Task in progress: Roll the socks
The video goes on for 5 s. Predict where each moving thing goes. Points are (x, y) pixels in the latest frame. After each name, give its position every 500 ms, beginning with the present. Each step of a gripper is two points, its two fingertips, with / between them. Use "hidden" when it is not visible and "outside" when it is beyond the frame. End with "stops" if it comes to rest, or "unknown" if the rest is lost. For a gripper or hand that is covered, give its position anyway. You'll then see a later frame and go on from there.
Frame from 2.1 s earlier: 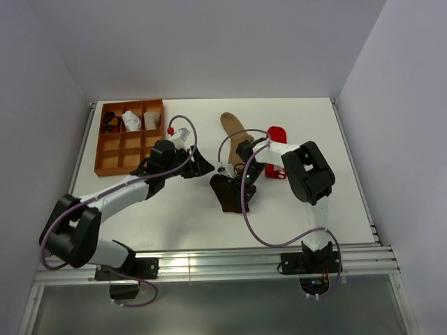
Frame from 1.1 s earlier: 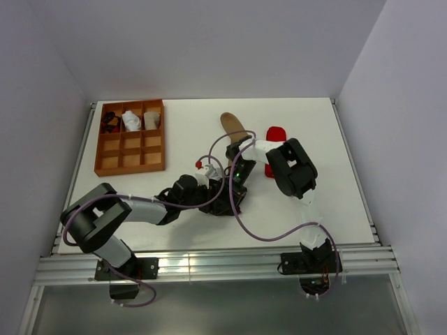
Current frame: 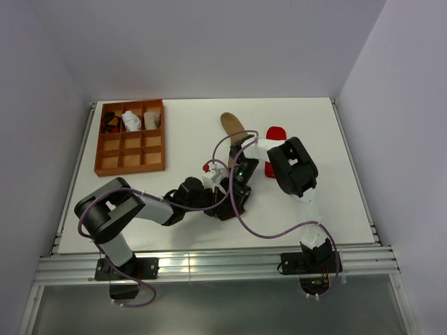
robot's left gripper: (230, 210)/(230, 210) (232, 214)/(232, 214) (234, 219)/(234, 219) (234, 220)/(234, 220) (234, 221)/(234, 221) (233, 220)/(233, 220) (234, 217)/(234, 217) (234, 214)/(234, 214) (230, 212)/(230, 212) stops
robot's right gripper: (233, 213)/(236, 212) (232, 186)/(238, 184) (224, 197)/(231, 193) (222, 201)/(228, 198) (228, 199)/(228, 199) (236, 193)/(236, 193) (239, 192)/(239, 192) (241, 190)/(241, 190) (250, 182)/(256, 175) (247, 222)/(246, 205) (237, 226)/(233, 210)

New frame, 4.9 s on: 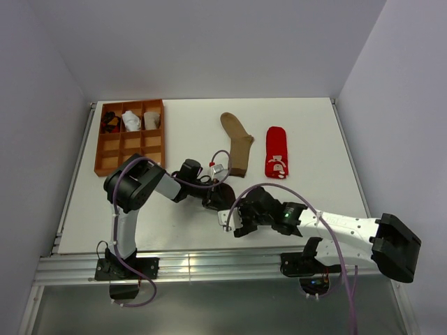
robot's left gripper: (228, 212)/(228, 212) (228, 213)/(228, 213) (227, 211)/(227, 211) (223, 202)/(227, 201) (217, 197)/(219, 197) (226, 192)/(226, 192) (227, 191)/(229, 191) (223, 185)/(231, 185) (218, 180)/(224, 180) (216, 182)/(216, 182) (209, 176)/(211, 176)
robot's right gripper: (237, 222)/(234, 205) (235, 224)/(231, 210) (230, 214)/(229, 210) (233, 214)/(232, 211) (235, 215)/(234, 211) (234, 215)/(232, 212) (232, 214)/(231, 211) (231, 210)/(230, 208) stops

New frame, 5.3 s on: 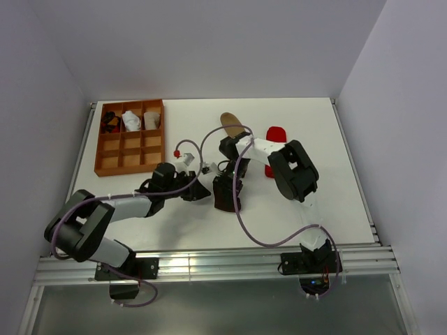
dark brown sock: (227, 195) (230, 200) (230, 200) (229, 199) (228, 196) (229, 196) (236, 198) (237, 200) stops
robot's left gripper: (209, 193)/(211, 193) (218, 199)/(226, 203) (217, 200)/(227, 207) (220, 200)/(232, 213) (223, 202)/(233, 214) (229, 207)/(233, 212) (231, 204)/(235, 208) (231, 203)/(234, 206) (233, 208)/(236, 210) stops
robot's right gripper: (228, 208)/(229, 207) (231, 210)/(231, 209) (231, 209)/(232, 209) (232, 209)/(233, 209) (233, 210)/(234, 210) (236, 210)/(237, 210) (236, 204)/(241, 200) (247, 178)/(253, 172) (252, 193)/(256, 177) (248, 215)/(248, 195) (245, 219)/(244, 199)

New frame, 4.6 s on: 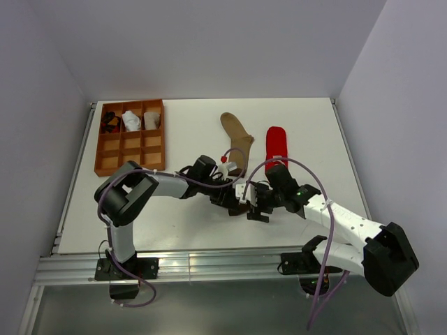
robot's left gripper: (236, 209)/(238, 210) (236, 209)/(238, 210) (234, 209)/(237, 209) (224, 199)/(231, 199) (202, 189)/(213, 188) (213, 189)/(225, 193) (224, 193)/(234, 200) (228, 198)/(237, 205) (232, 201)/(235, 203) (234, 198)/(237, 199) (233, 198)/(236, 199)
robot's right gripper: (248, 217)/(248, 197) (244, 218)/(243, 199) (242, 208)/(241, 203) (239, 203)/(239, 198) (238, 201)/(238, 197) (237, 199)/(238, 197) (239, 202)/(240, 201) (239, 202)/(240, 201) (239, 203)/(242, 201) (244, 196)/(249, 188) (255, 185)/(261, 175)

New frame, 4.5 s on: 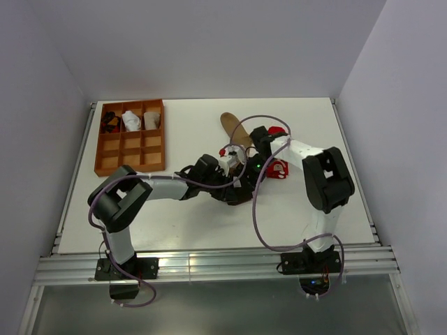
dark brown sock: (239, 196) (235, 198) (232, 199) (230, 200) (229, 200) hidden (228, 202) (229, 199) (235, 196) hidden hidden
robot's left gripper: (234, 198)/(237, 199) (233, 198)/(236, 199) (231, 200)/(234, 199) (230, 203)/(233, 203) (229, 205)/(232, 204) (228, 205)/(231, 204) (212, 198)/(221, 195) (192, 188)/(201, 185) (211, 198)/(225, 201) (224, 197)/(238, 209) (230, 197)/(240, 211)
robot's right gripper: (244, 195)/(250, 187) (255, 187)/(261, 176) (250, 204)/(252, 186) (245, 210)/(244, 192) (241, 209)/(239, 194) (238, 203)/(237, 198) stops

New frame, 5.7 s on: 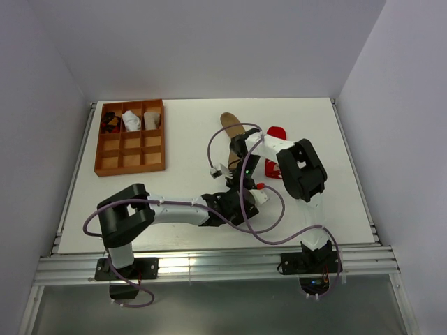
robot's left gripper: (232, 198)/(241, 212) (233, 198)/(240, 211) (236, 202)/(238, 204) (239, 203)/(239, 204) (243, 197)/(244, 198) (240, 193)/(241, 194) (216, 168)/(216, 169) (141, 132)/(142, 132) (103, 137)/(104, 137) (107, 144)/(108, 143) (108, 146)/(109, 146)
robot's right gripper: (243, 206)/(243, 203) (244, 206)/(244, 204) (246, 207)/(245, 204) (249, 207)/(248, 202) (253, 196)/(254, 187) (258, 175)/(262, 166) (264, 158)/(270, 150) (262, 141)/(268, 132) (258, 142)/(264, 134) (256, 143)/(261, 136) (256, 144)/(261, 137)

